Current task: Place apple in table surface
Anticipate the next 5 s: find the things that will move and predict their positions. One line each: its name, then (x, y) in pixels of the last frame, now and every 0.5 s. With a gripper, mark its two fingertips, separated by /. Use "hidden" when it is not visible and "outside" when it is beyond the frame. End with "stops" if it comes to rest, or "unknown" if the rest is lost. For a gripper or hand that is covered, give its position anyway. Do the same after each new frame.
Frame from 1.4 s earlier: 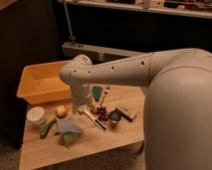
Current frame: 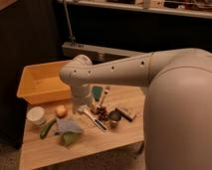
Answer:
red-yellow apple: (61, 111) (61, 111) (61, 111) (61, 111) (61, 111) (61, 111) (61, 111) (60, 112) (59, 109) (59, 102) (60, 97)
robot's right gripper: (74, 112)/(94, 110) (74, 112)/(94, 110) (72, 107)/(92, 105) (61, 102)/(80, 100) (54, 105)/(73, 102) (52, 109)/(71, 106) (48, 113)/(65, 108) (52, 114)/(62, 111) (54, 113)/(63, 109) (53, 105)/(63, 102) (56, 97)/(67, 95)

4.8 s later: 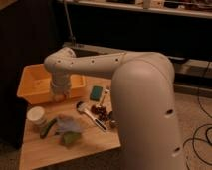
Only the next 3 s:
red-yellow apple: (60, 97) (61, 99) (62, 101) (68, 107) (81, 116) (88, 123) (91, 127)
robot's right gripper: (54, 100)/(64, 97) (57, 97)/(68, 95) (55, 106)/(65, 103) (62, 108)/(72, 105) (78, 118)/(87, 115) (79, 125)/(96, 121) (81, 129)/(99, 125)

